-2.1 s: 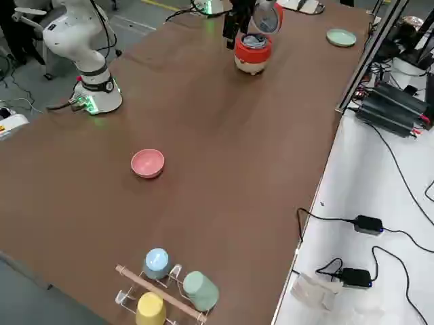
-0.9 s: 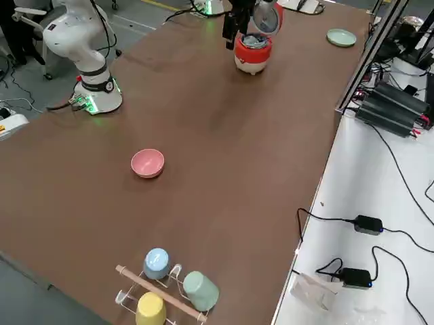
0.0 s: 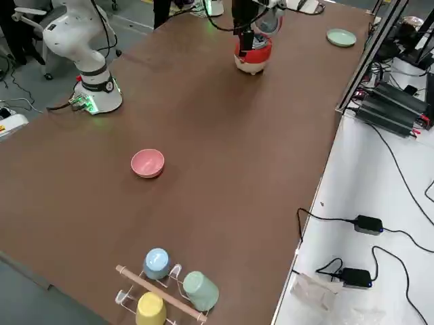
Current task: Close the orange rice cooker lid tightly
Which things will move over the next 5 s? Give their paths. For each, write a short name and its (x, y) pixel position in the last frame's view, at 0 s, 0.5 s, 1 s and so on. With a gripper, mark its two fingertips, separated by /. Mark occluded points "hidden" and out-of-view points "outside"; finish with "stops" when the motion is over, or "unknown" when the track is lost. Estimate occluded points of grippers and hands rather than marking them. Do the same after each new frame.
orange rice cooker lid: (267, 17) (267, 17) (263, 24) (258, 31) (255, 37) stops
robot's left gripper: outside (279, 2)/(279, 2) (268, 14)/(268, 14) (262, 39)/(262, 38) (263, 39)/(263, 39) (277, 23)/(275, 17) outside outside outside outside outside
robot's right gripper: (243, 56)/(237, 36) (256, 66)/(240, 50) (260, 65)/(240, 55) (258, 73)/(238, 67) (251, 76)/(233, 73) (239, 68)/(222, 64) (237, 64)/(223, 60) (234, 64)/(222, 58) (237, 65)/(224, 59) (241, 65)/(229, 59) (244, 63)/(232, 57)

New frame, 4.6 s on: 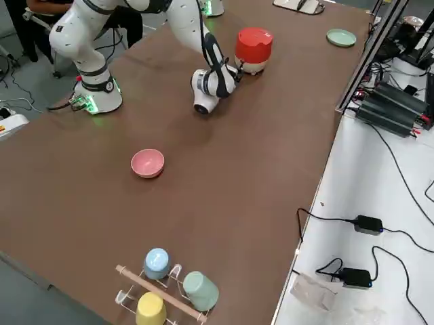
robot's right gripper: (242, 65)/(230, 59) (244, 63)/(232, 57) (245, 65)/(233, 59) (244, 65)/(233, 58) (246, 65)/(235, 58) (247, 64)/(236, 57) stops

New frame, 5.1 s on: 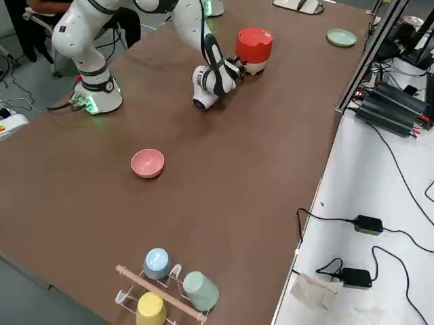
robot's right gripper: (247, 62)/(240, 58) (249, 65)/(236, 57) (250, 69)/(236, 60) (254, 75)/(237, 66) (257, 96)/(240, 86) (262, 105)/(245, 93) (260, 109)/(251, 90) (249, 80)/(254, 61) (240, 67)/(250, 51) (220, 48)/(232, 33) (208, 49)/(224, 35)

